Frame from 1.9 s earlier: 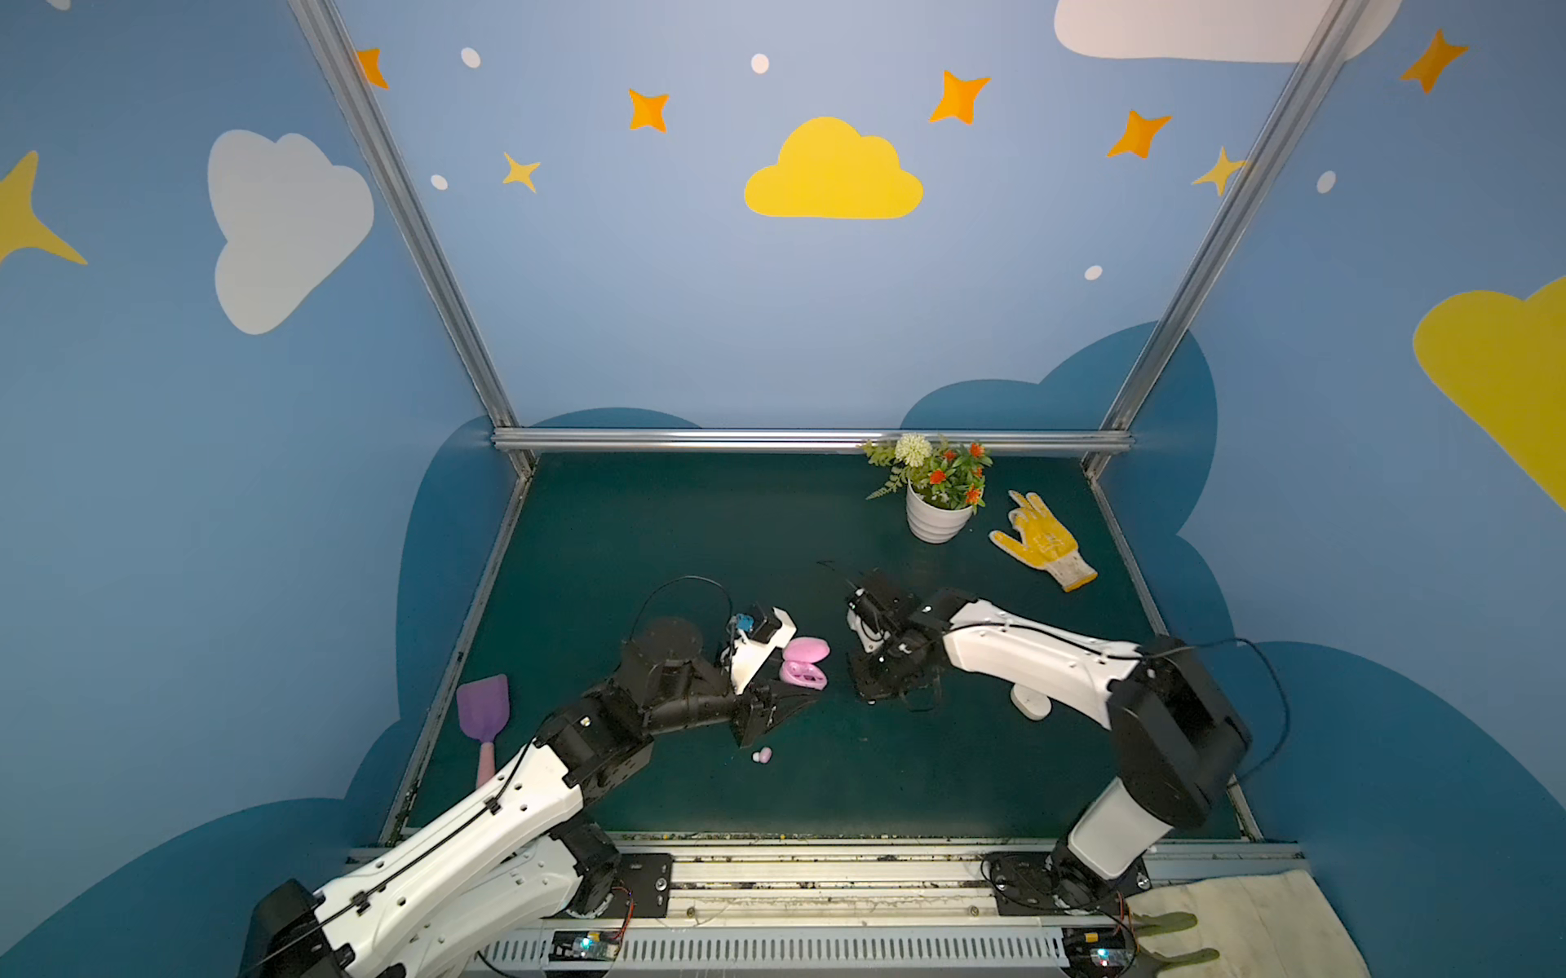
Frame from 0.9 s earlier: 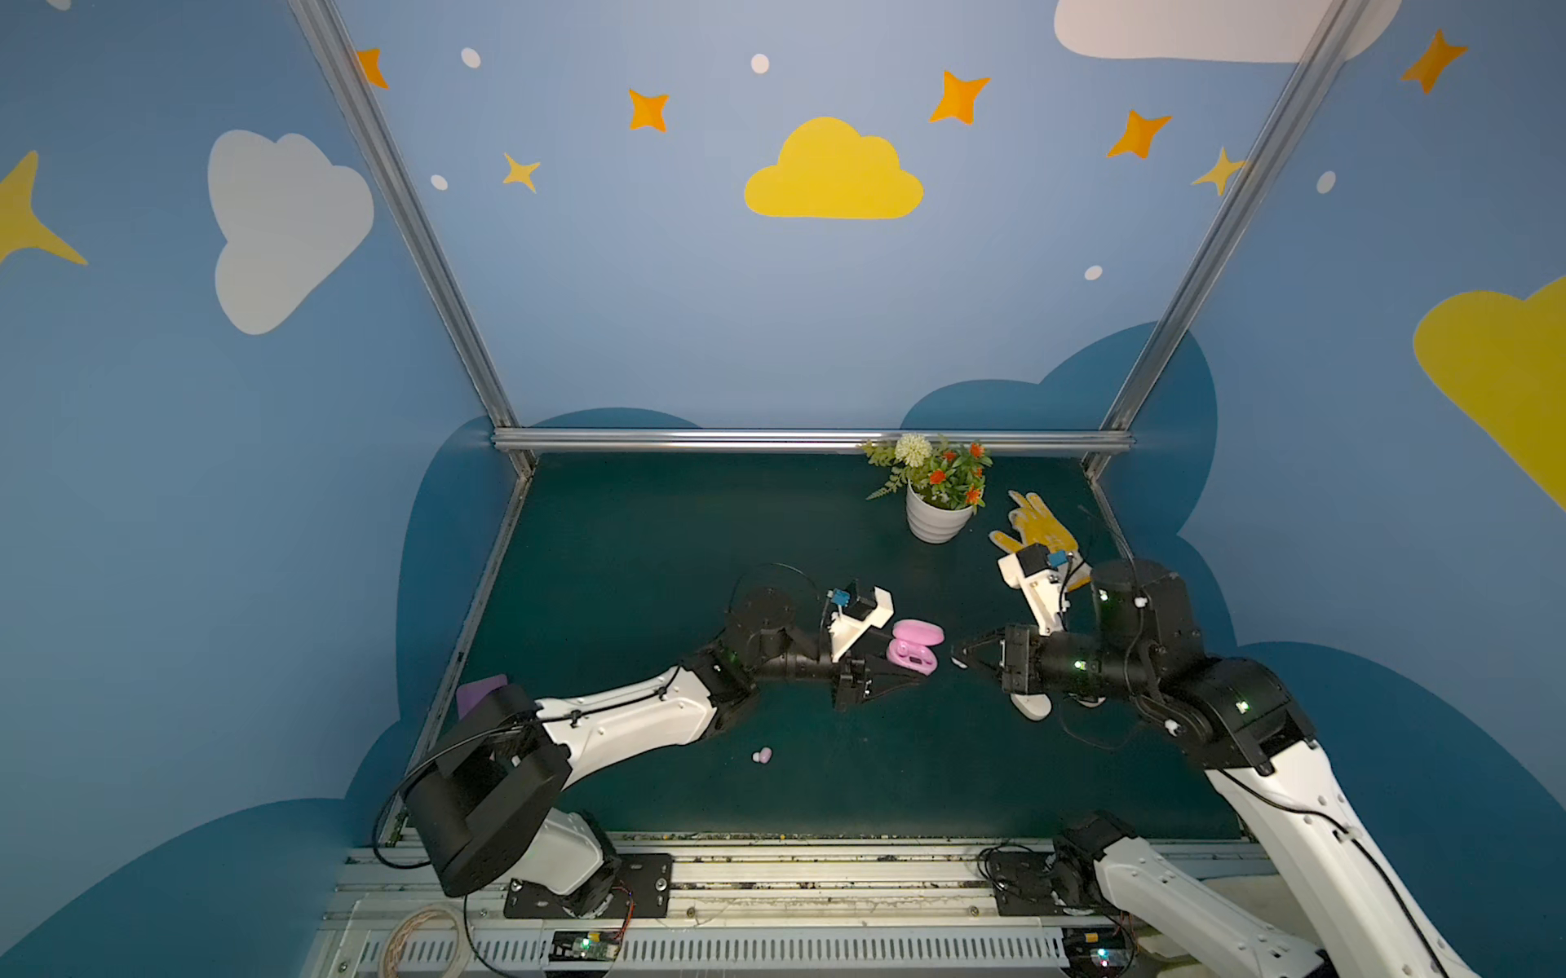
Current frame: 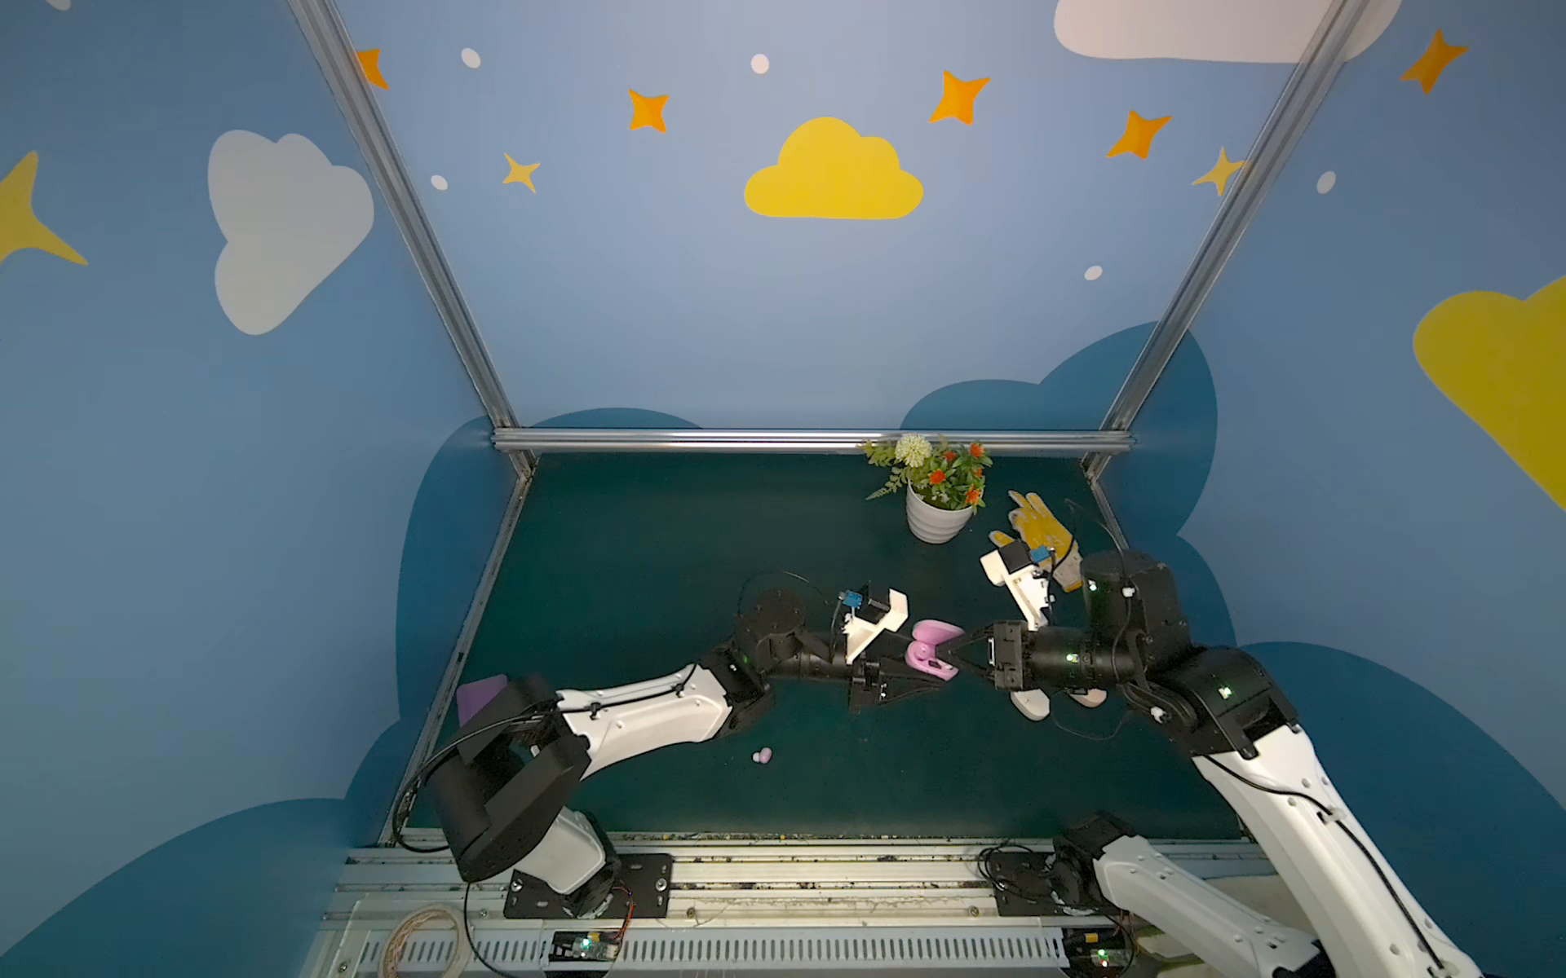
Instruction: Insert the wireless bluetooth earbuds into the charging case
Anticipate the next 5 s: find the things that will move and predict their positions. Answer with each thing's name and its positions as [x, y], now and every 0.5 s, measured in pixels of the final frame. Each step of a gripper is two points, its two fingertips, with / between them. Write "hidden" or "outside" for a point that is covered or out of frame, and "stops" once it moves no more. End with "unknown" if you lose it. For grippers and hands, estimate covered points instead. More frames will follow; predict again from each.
pink charging case: [932, 648] [932, 645] [932, 644] [932, 645] [929, 643] [893, 621] [823, 583] [768, 555] [748, 547] [735, 542] [733, 539]
pink earbud: [940, 658] [939, 658] [935, 658] [935, 658] [932, 657] [897, 633] [830, 593] [776, 567] hidden hidden hidden
left gripper: [947, 682]/[920, 658] [946, 680]/[920, 657] [944, 680]/[920, 655] [944, 680]/[920, 656] [942, 677]/[917, 655] [906, 653]/[880, 634] [839, 612]/[811, 599] [788, 582]/[759, 575] [768, 573]/[739, 567] [755, 566]/[726, 561] [752, 563]/[723, 559]
right gripper: [940, 658]/[937, 648] [936, 655]/[934, 647] [932, 652]/[930, 643] [932, 650]/[932, 641] [931, 651]/[931, 642] [929, 670]/[928, 660] [898, 716]/[893, 705] [830, 765]/[820, 756] [784, 773]/[774, 762] [750, 780]/[741, 768] [736, 776]/[726, 764]

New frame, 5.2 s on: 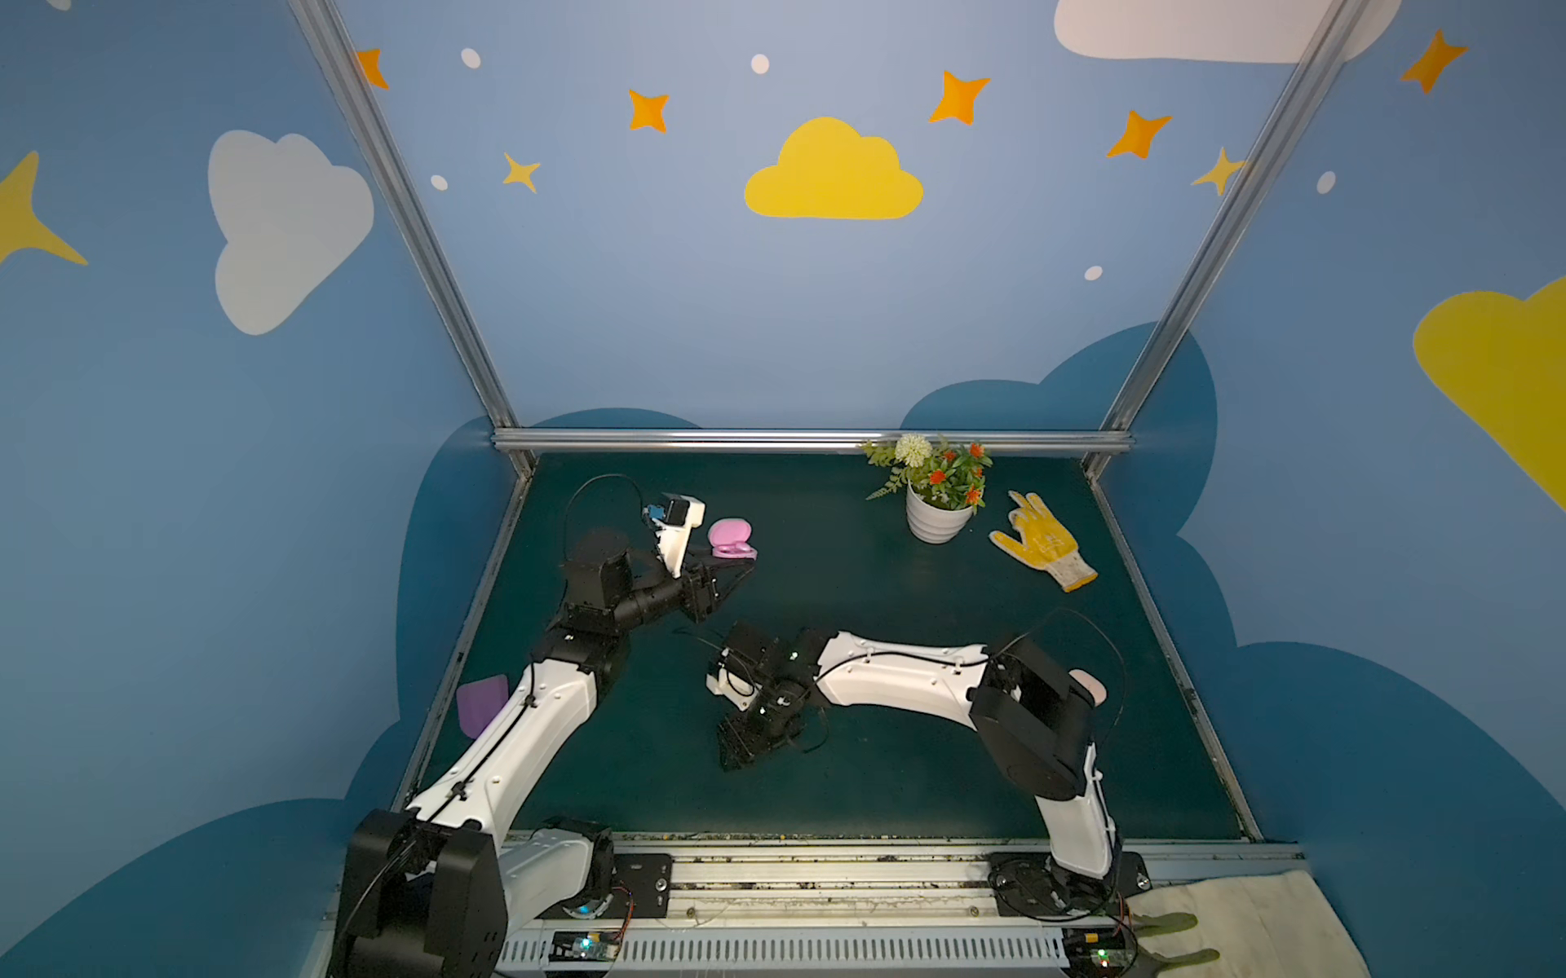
pink charging case: [732, 538] [729, 538] [726, 533] [723, 527] [722, 526] [722, 526] [722, 526] [730, 532] [759, 557] [797, 597] [827, 610]
pink earbud: hidden hidden hidden hidden hidden hidden hidden hidden [776, 577] [803, 609] hidden
pink earbud: hidden hidden hidden [739, 751] [739, 751] [739, 751] [740, 751] [741, 751] hidden [842, 628] hidden
left gripper: [751, 562]/[722, 557] [751, 562]/[719, 557] [747, 557]/[716, 553] [743, 552]/[713, 549] [741, 550]/[712, 548] [741, 550]/[712, 548] [742, 550]/[712, 548] [751, 557]/[719, 554] [779, 585]/[747, 577] [814, 627]/[785, 614] [844, 639]/[815, 623]
right gripper: [729, 770]/[719, 758] [727, 768]/[717, 756] [734, 759]/[720, 751] [741, 751]/[723, 747] [744, 748]/[724, 747] [744, 748]/[724, 748] [742, 749]/[726, 749] [756, 739]/[745, 737] [804, 695]/[796, 687] [841, 628]/[836, 615] [832, 617]/[829, 605]

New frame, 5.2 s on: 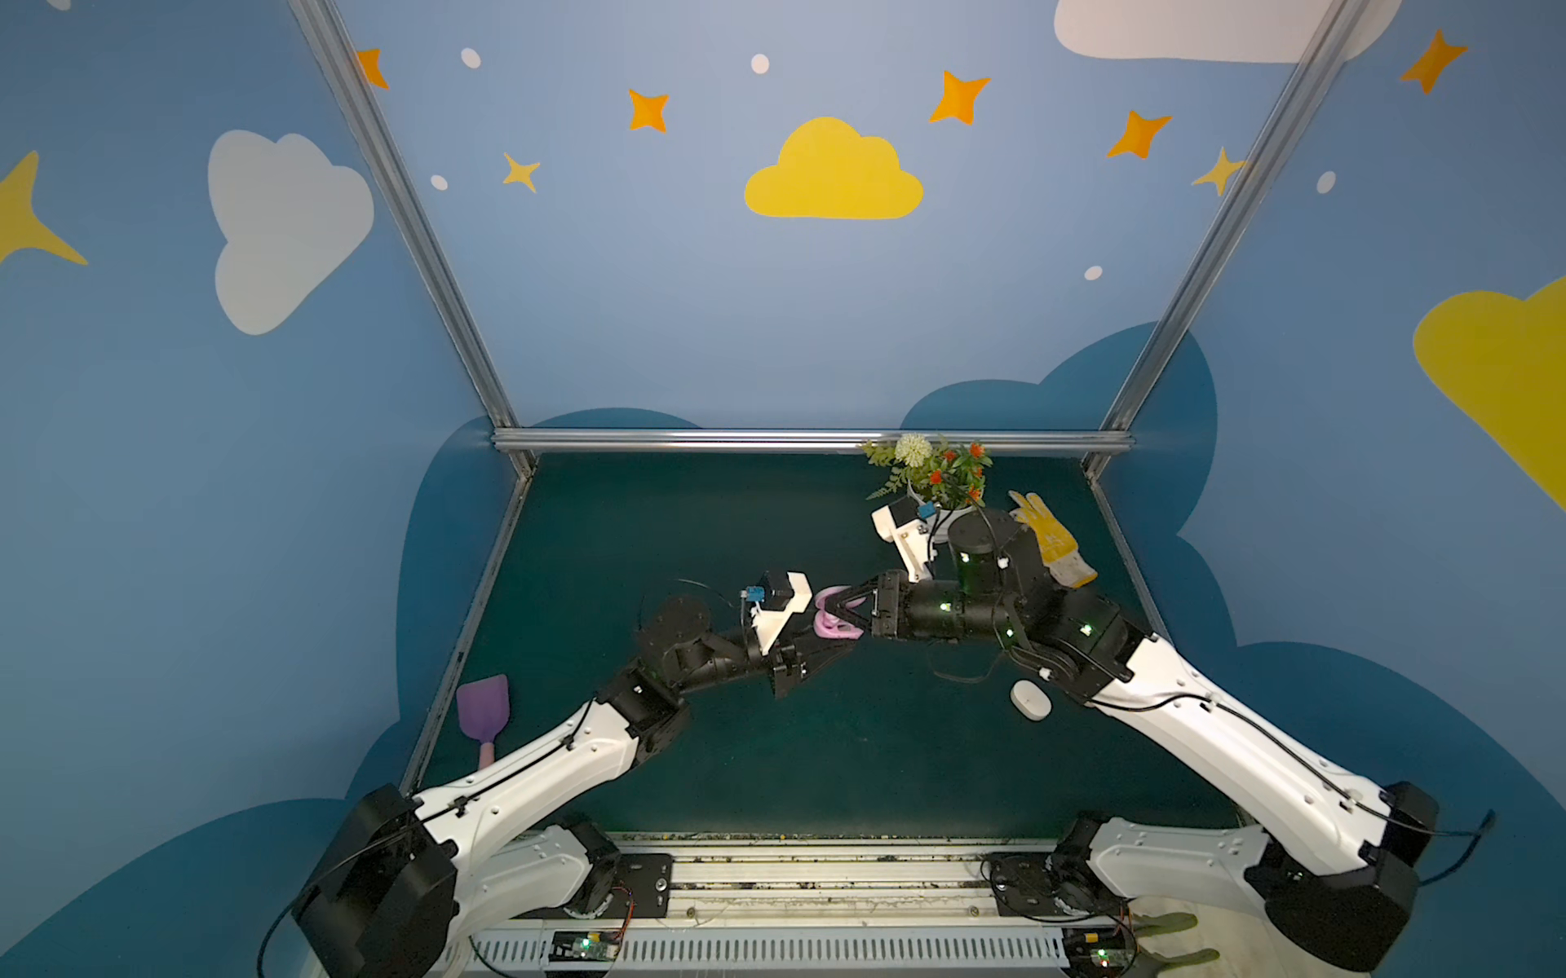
pink charging case: [837, 614] [837, 612] [838, 611] [840, 611] [842, 613] [844, 621] [842, 620] [844, 616] hidden hidden [947, 702]
left gripper: [854, 643]/[825, 626] [854, 641]/[825, 624] [855, 641]/[825, 623] [856, 641]/[826, 623] [857, 641]/[828, 623] [859, 641]/[830, 623] [859, 641]/[830, 623] [859, 647]/[830, 629] [850, 680]/[818, 670] [820, 670]/[790, 672] [786, 643]/[754, 653]
right gripper: [830, 614]/[827, 601] [827, 614]/[825, 601] [836, 600]/[833, 589] [847, 583]/[843, 573] [854, 578]/[849, 568] [842, 614]/[836, 601] [843, 633]/[832, 608] [858, 639]/[843, 613] [916, 666]/[901, 646] [942, 707]/[935, 682] [932, 711]/[927, 685]

